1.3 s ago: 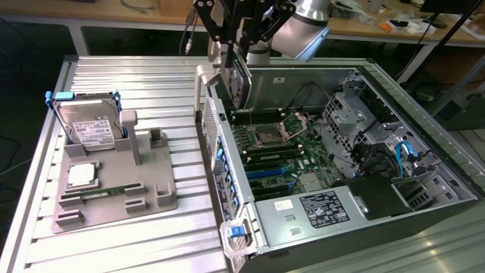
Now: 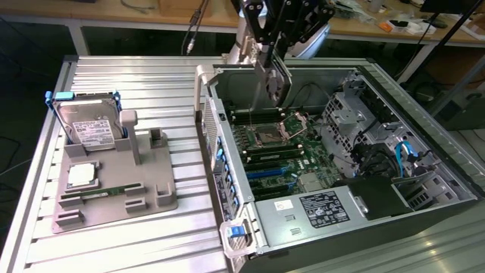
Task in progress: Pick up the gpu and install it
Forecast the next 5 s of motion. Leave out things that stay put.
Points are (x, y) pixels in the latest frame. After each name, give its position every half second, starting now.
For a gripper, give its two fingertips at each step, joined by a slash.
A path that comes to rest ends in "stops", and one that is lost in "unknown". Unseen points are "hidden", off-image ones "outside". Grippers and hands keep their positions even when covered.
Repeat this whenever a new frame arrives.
graphics card with black fan: (270, 68) (284, 68) (297, 67) (309, 67) (315, 66) stops
black two-finger gripper: (268, 59)/(279, 58) (283, 59)/(293, 57) (296, 59)/(306, 56) (308, 58)/(318, 56) (314, 58)/(323, 55) stops

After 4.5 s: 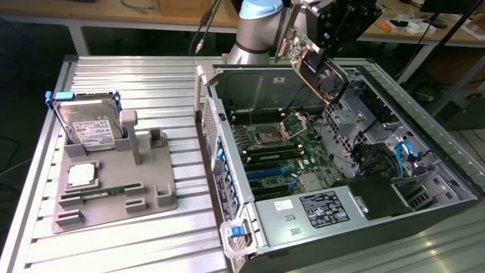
black two-finger gripper: (315, 59)/(324, 55) (316, 60)/(323, 56) (316, 61)/(323, 56) (317, 61)/(323, 56) (318, 62)/(323, 56) (319, 63)/(323, 57) (320, 64)/(323, 57) (321, 64)/(322, 57) (322, 65)/(321, 58) stops

